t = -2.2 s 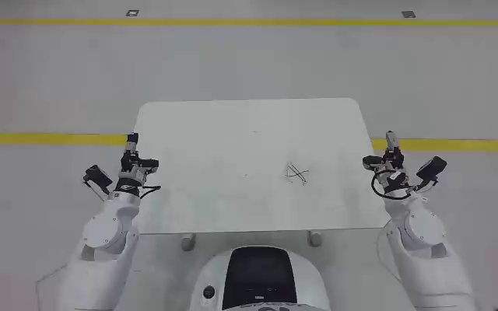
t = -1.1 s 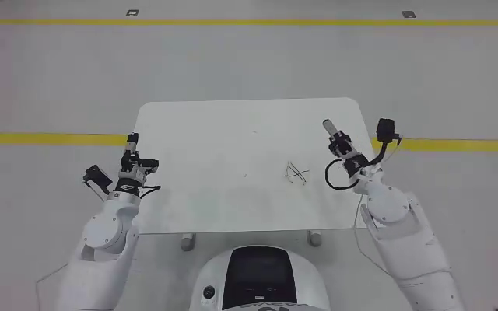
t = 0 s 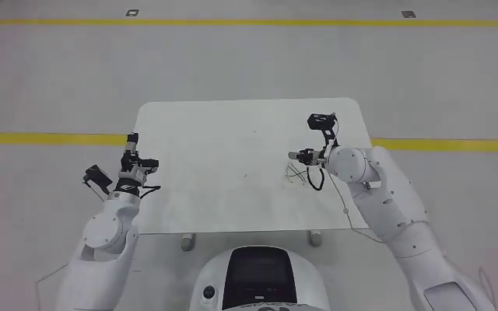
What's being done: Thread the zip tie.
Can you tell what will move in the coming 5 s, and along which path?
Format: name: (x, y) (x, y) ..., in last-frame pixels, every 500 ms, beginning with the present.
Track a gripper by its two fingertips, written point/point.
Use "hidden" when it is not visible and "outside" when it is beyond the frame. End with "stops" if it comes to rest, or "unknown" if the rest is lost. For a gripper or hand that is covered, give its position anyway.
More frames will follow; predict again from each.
robot's right gripper: (286, 156)/(324, 156) (280, 154)/(318, 150) (271, 163)/(307, 157) (273, 171)/(310, 162) (273, 171)/(309, 162) (274, 168)/(310, 161) (274, 169)/(309, 160) (285, 170)/(301, 166) (288, 173)/(300, 170) (289, 173)/(298, 170) (293, 173)/(294, 173)

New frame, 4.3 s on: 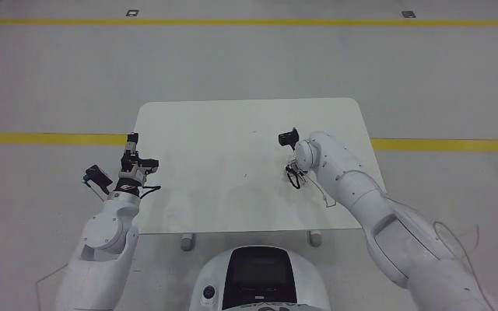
black zip tie: (296, 173) (295, 172) (294, 171) (294, 169) (293, 167) (292, 166) stops
robot's right gripper: (288, 173)/(299, 170) (292, 174)/(295, 173) (294, 169)/(294, 169) (294, 167)/(295, 167) (293, 165)/(294, 165) (291, 164)/(292, 164) (289, 164)/(290, 164) (287, 168)/(297, 165) (284, 172)/(292, 169) (283, 170)/(292, 168) (286, 169)/(286, 169)

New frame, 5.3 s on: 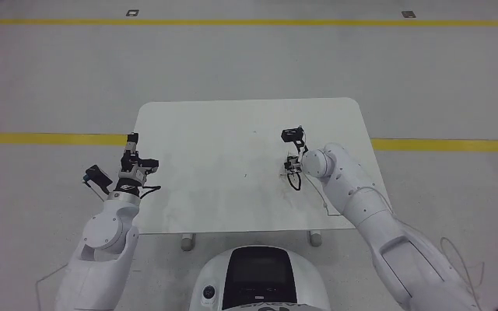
black zip tie: (288, 164) (286, 163) (286, 163) (285, 163) (286, 160) (286, 157) (286, 153) (286, 150) (286, 147) (284, 135) (282, 128)
robot's right gripper: (286, 165)/(286, 165) (285, 165)/(285, 165) (286, 165)/(286, 165) (283, 164)/(283, 164) (285, 163)/(285, 163) (284, 159)/(285, 159) (284, 154)/(284, 154) (286, 150)/(286, 150) (286, 147)/(286, 147) (284, 133)/(284, 133) (283, 128)/(283, 128)

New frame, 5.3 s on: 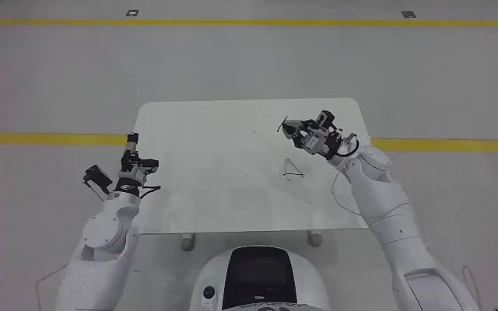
black zip tie: (282, 124) (281, 124) (273, 135) (265, 146) (255, 158) (245, 172) (234, 185) (229, 188) (223, 190) stops
robot's left gripper: (151, 161)/(132, 134) (151, 161)/(132, 134) (168, 160)/(158, 135) (171, 157)/(167, 134) (179, 158)/(178, 138) (192, 165)/(190, 143) (202, 174)/(200, 153) (209, 177)/(207, 156) (215, 182)/(210, 161) (219, 179)/(217, 170) (220, 180)/(219, 174)
robot's right gripper: (283, 121)/(282, 122) (282, 121)/(282, 121) (272, 127)/(272, 128) (266, 139)/(266, 139) (254, 158)/(254, 158) (245, 174)/(246, 174) (233, 185)/(233, 186) (225, 191)/(225, 191) (221, 192)/(221, 192) stops

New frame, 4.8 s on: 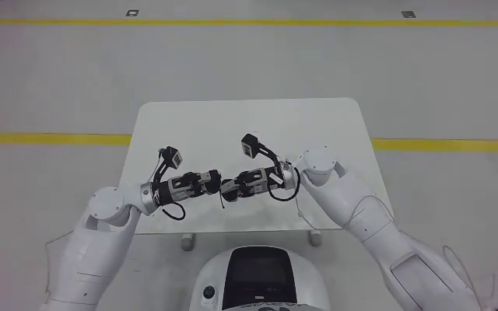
black zip tie: (220, 190) (221, 189) (222, 187) (214, 169) (206, 151) (204, 142) (207, 139) (207, 139) (207, 139) (209, 139) (214, 139)
robot's left gripper: (220, 179)/(219, 174) (221, 179)/(220, 175) (220, 177)/(220, 177) (211, 165)/(211, 165) (200, 147)/(200, 146) (198, 133)/(198, 133) (199, 133)/(199, 133) (201, 134)/(200, 134) (201, 134)/(200, 134) (201, 134)/(200, 134) (210, 146)/(186, 125)
robot's right gripper: (219, 191)/(219, 192) (220, 191)/(221, 191) (222, 188)/(222, 189) (235, 166)/(238, 185) (239, 156)/(237, 182) (230, 142)/(226, 164) (228, 135)/(225, 153) (218, 139)/(218, 148) (216, 144)/(216, 146) (218, 144)/(218, 144) (222, 143)/(222, 143)

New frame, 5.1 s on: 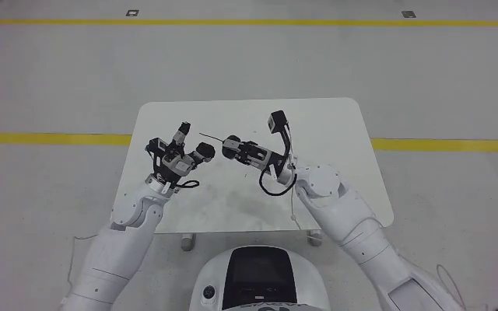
black zip tie: (215, 138) (217, 146) (214, 159) (210, 166) (206, 172) (202, 175) (204, 177) stops
robot's left gripper: (212, 148)/(185, 124) (201, 160)/(176, 135) (200, 177)/(178, 151) (205, 181)/(185, 154) (209, 183)/(190, 157) (212, 184)/(193, 157) (213, 182)/(198, 158) (215, 178)/(209, 166) (215, 177)/(213, 171) (216, 176)/(215, 174) (216, 175)/(216, 175)
robot's right gripper: (223, 142)/(223, 143) (229, 148)/(229, 149) (231, 158)/(231, 158) (221, 170)/(221, 170) (214, 173)/(214, 173) (210, 174)/(210, 175) (213, 178)/(213, 178) stops

